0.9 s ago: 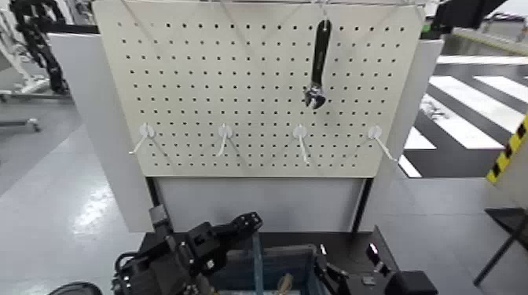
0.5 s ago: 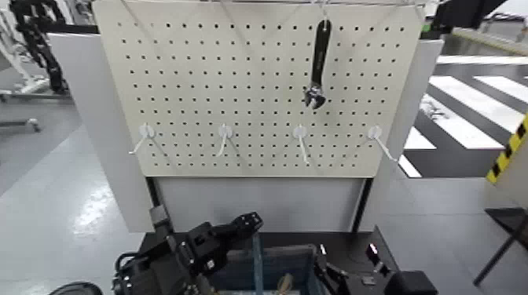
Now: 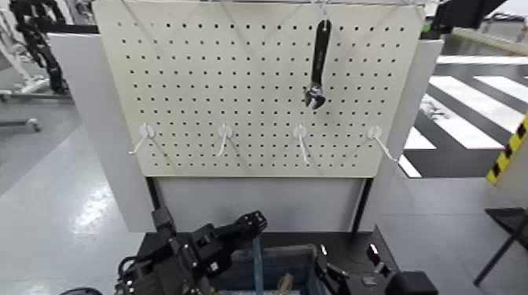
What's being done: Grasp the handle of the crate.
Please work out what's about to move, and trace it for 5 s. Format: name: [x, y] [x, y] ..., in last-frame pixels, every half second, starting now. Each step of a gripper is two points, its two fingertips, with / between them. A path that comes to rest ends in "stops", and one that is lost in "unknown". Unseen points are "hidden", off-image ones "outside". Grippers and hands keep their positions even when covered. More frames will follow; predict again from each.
robot's left gripper: [261, 221]/[260, 218] [253, 231]/[248, 212] [237, 253]/[227, 223] [226, 269]/[217, 240] [217, 279]/[210, 249] [228, 280]/[221, 249] [245, 273]/[240, 243] [263, 262]/[259, 241] [269, 252]/[269, 250] [271, 257]/[271, 256] [277, 259]/[277, 257]

